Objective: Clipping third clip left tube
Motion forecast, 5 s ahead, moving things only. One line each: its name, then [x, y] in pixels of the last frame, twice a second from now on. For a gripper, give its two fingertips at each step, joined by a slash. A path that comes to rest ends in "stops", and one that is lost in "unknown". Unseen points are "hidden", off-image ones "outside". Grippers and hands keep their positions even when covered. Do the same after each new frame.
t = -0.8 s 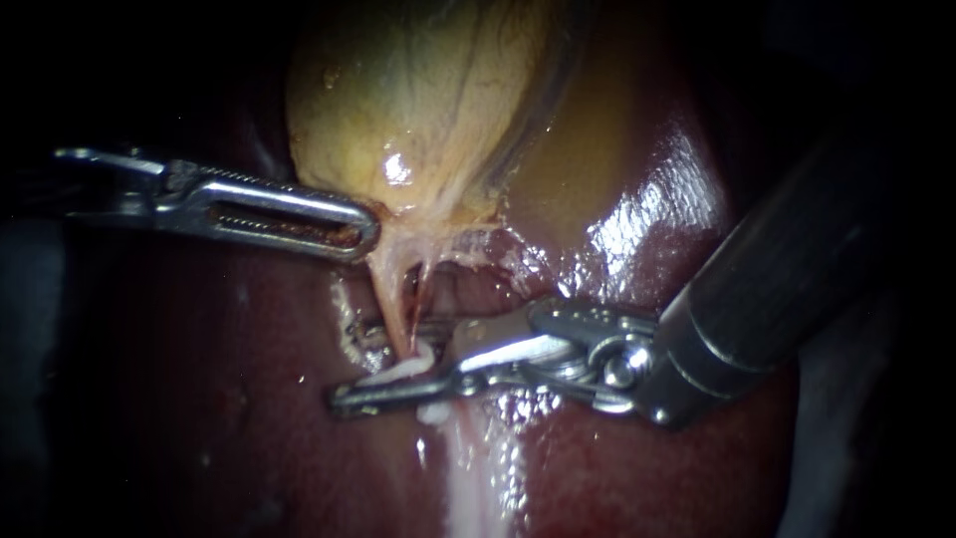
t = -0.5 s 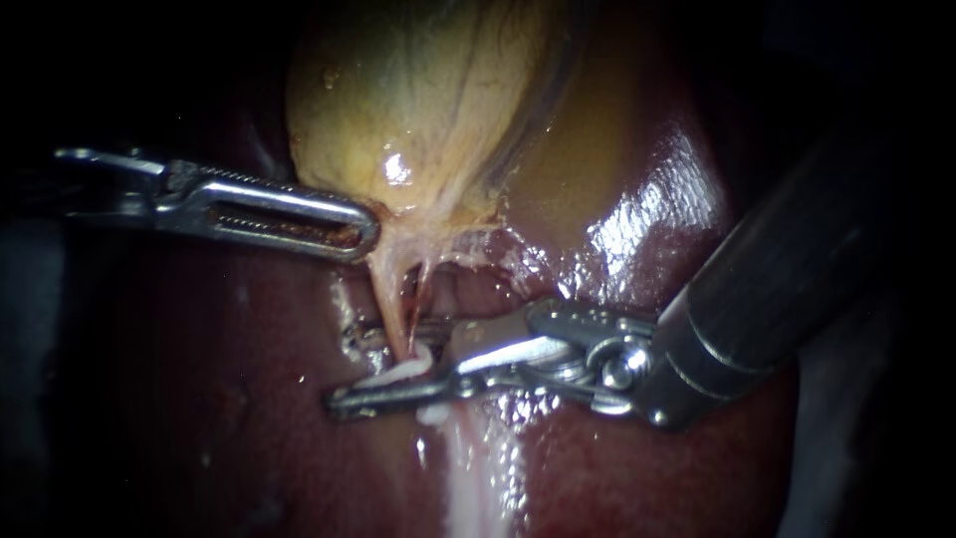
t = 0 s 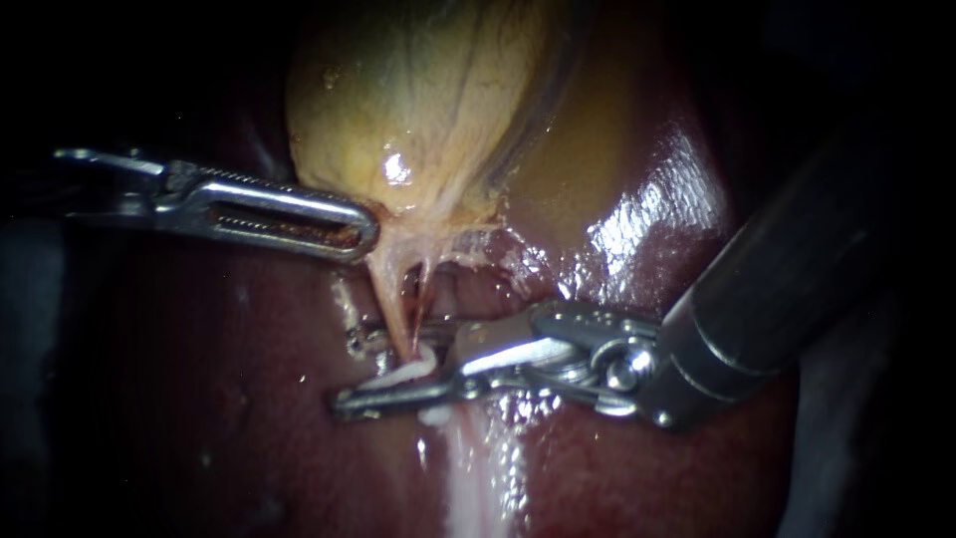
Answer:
white surgical clip: [394, 360] [436, 348] [459, 345] [481, 344] [501, 341] [508, 348] [499, 354] [503, 351] [506, 347] [483, 349] [444, 353]
right gripper: [354, 336]/[330, 405] [397, 323]/[373, 393] [417, 318]/[397, 389] [438, 315]/[420, 387] [459, 312]/[441, 383] [464, 319]/[448, 393] [453, 326]/[436, 403] [456, 323]/[441, 398] [458, 318]/[444, 392] [438, 320]/[421, 394] [402, 327]/[382, 399]

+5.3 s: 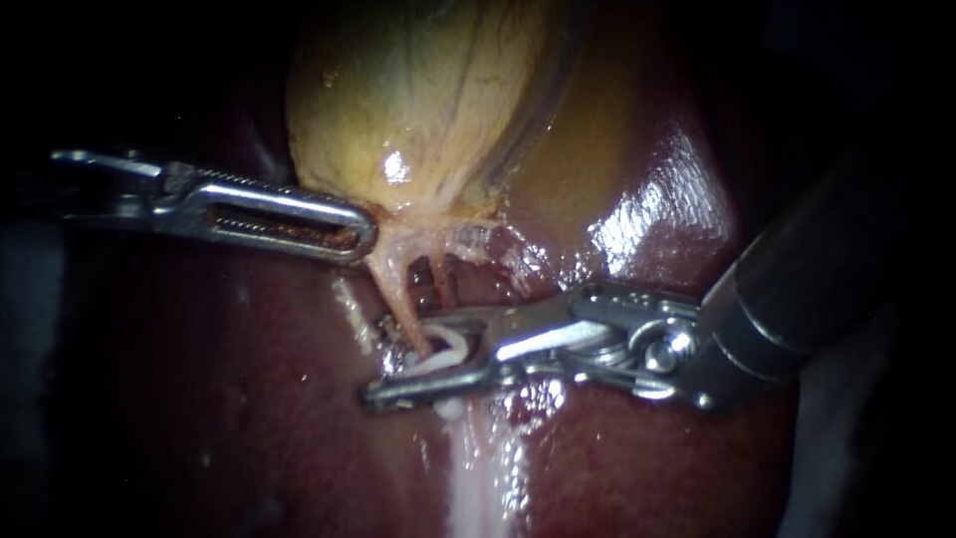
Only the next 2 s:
white surgical clip: [424, 351] [396, 351] [378, 345] [379, 347] [376, 332]
right gripper: [381, 326]/[361, 398] [353, 324]/[333, 396] [333, 318]/[314, 387] [332, 323]/[317, 390] [326, 311]/[314, 375]

